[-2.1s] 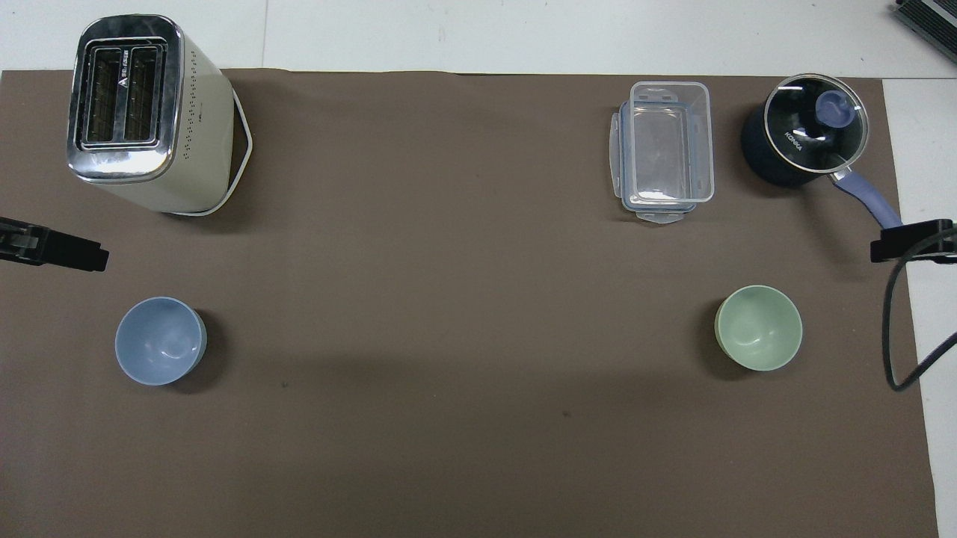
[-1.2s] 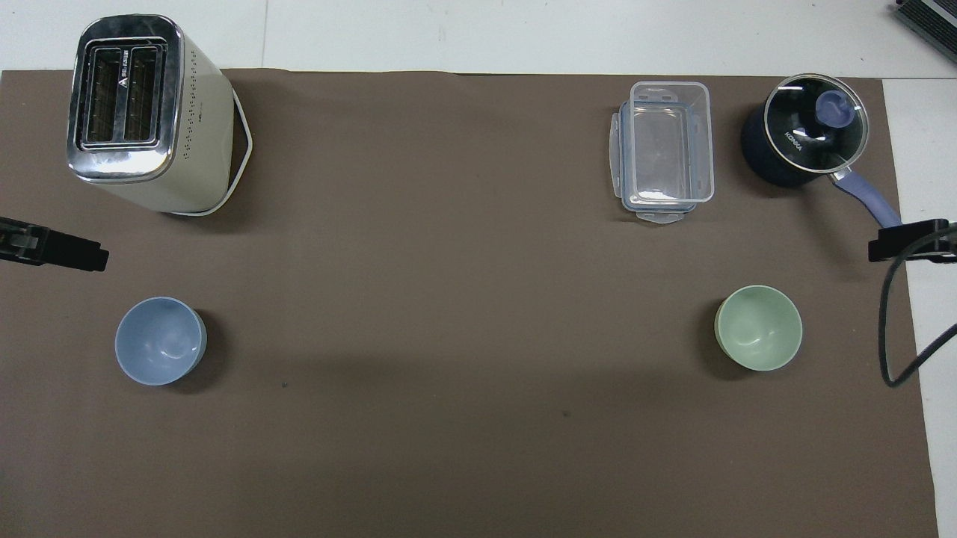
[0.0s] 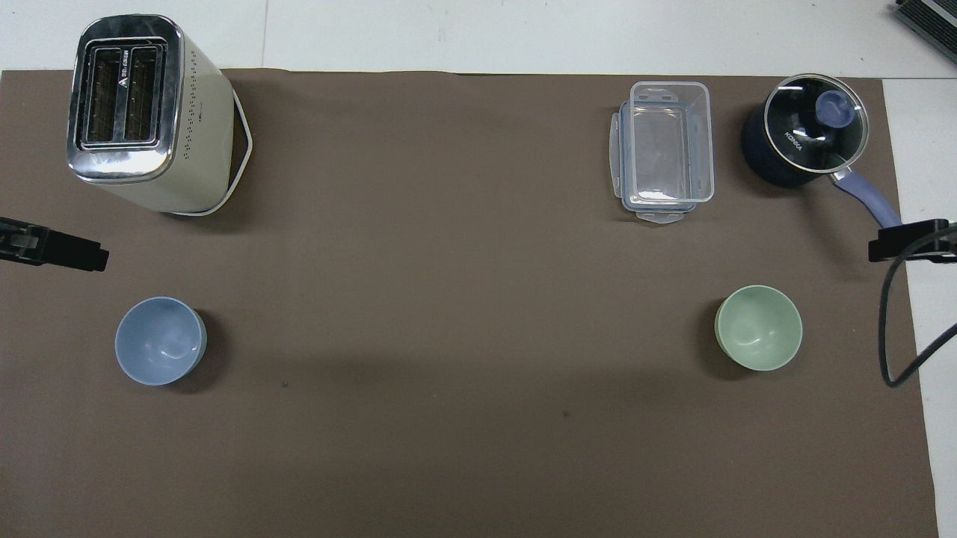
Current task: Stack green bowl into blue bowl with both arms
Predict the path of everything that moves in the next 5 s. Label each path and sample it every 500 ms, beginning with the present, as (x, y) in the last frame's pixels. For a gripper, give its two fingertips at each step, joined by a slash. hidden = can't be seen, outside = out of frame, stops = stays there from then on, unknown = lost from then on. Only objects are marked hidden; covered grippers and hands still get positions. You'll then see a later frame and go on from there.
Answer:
blue bowl: (160, 341) (160, 341) (160, 341) (160, 341) (160, 341) (160, 341) (160, 341) (160, 341) (160, 338) (166, 326) (215, 314)
robot's left gripper: (96, 258)/(13, 244) (89, 256)/(6, 243) (87, 250)/(12, 244) (88, 267)/(28, 259) (93, 294)/(45, 284) (114, 313)/(72, 304) (134, 329)/(98, 323) (133, 326)/(104, 325) (122, 326)/(120, 326) (130, 311)/(129, 311) (203, 301)/(201, 301)

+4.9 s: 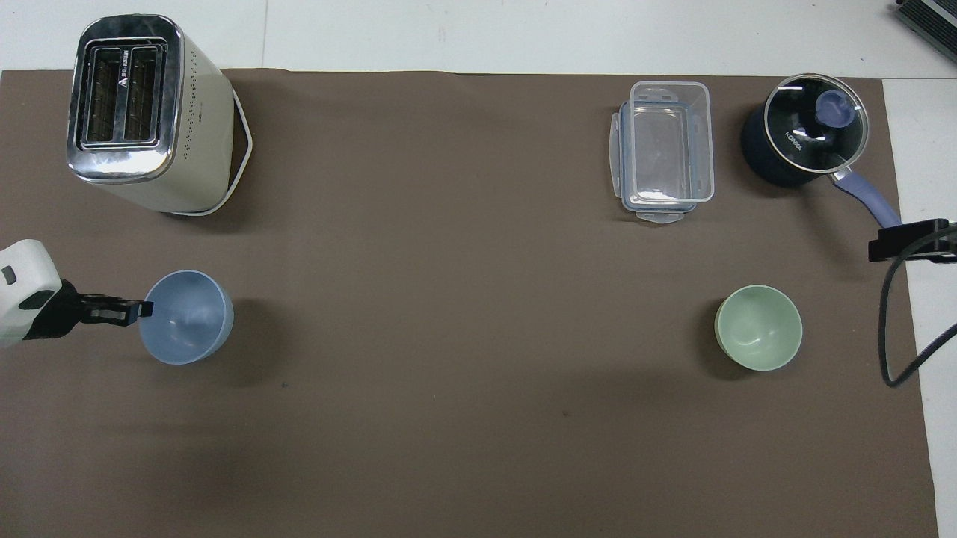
blue bowl: (187, 317) (326, 303) (400, 319) (433, 327) (439, 336) stops
robot's left gripper: (182, 303)/(181, 303) (285, 296)/(283, 296) (377, 319)/(375, 319) (392, 326)/(390, 327) (407, 330)/(388, 331) (394, 310)/(338, 310) (286, 242)/(217, 233) (148, 210)/(66, 195) (86, 237)/outside (79, 247)/outside (79, 249)/outside
robot's right gripper: outside/(876, 250) outside/(876, 250) outside/(876, 250) outside/(876, 250) outside/(876, 250) outside/(876, 250) outside/(876, 250) outside/(876, 250) outside/(876, 250) (933, 256)/(854, 251) (841, 268)/(782, 270)

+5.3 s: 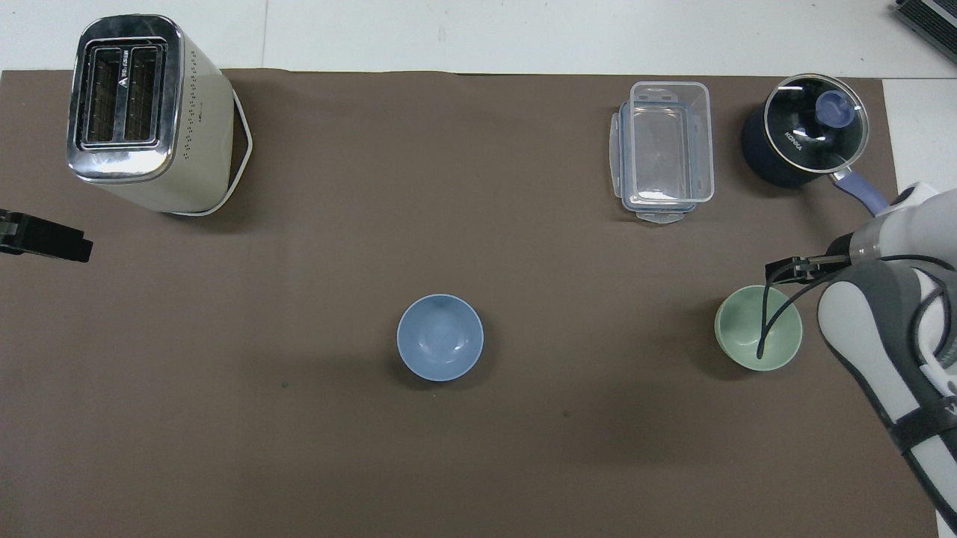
green bowl: (758, 327) (758, 327) (754, 327) (749, 317) (756, 308) (707, 296) (646, 285) (478, 310) (436, 316) (425, 329) (429, 330)
robot's right gripper: (815, 284)/(760, 286) (808, 311)/(757, 315) (782, 317)/(768, 318) (780, 313)/(777, 314) (793, 303)/(790, 303) (746, 283)/(743, 283) (632, 293)/(629, 293) (523, 318)/(519, 317) (467, 332)/(463, 332) (467, 338)/(464, 337) (474, 340)/(471, 340)

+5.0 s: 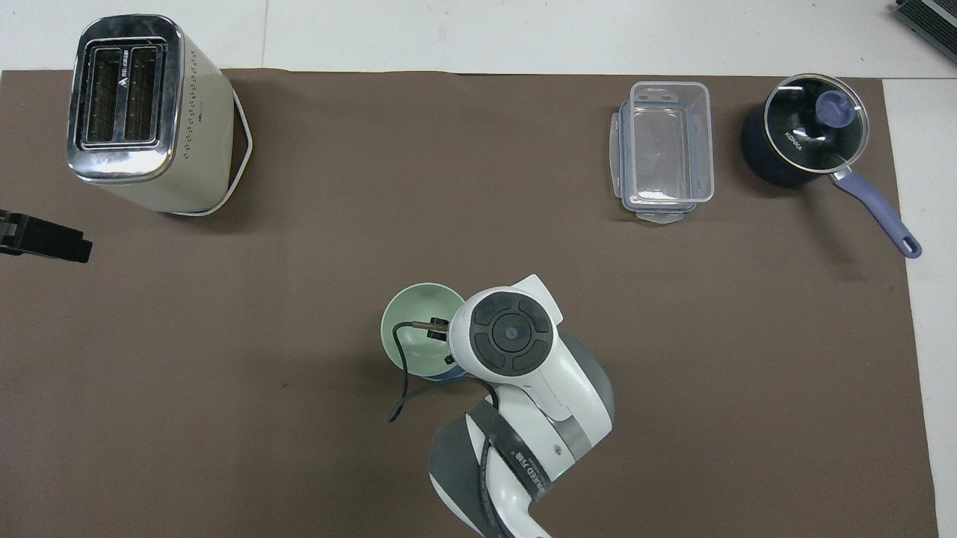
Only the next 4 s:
robot's right gripper: (474, 340)/(470, 339) (477, 343)/(474, 342) (480, 343)/(472, 341) (514, 328)/(464, 316) (654, 257)/(590, 243) (819, 246)/(745, 234) (938, 266)/(854, 253) (952, 273)/(867, 268) outside/(876, 279)

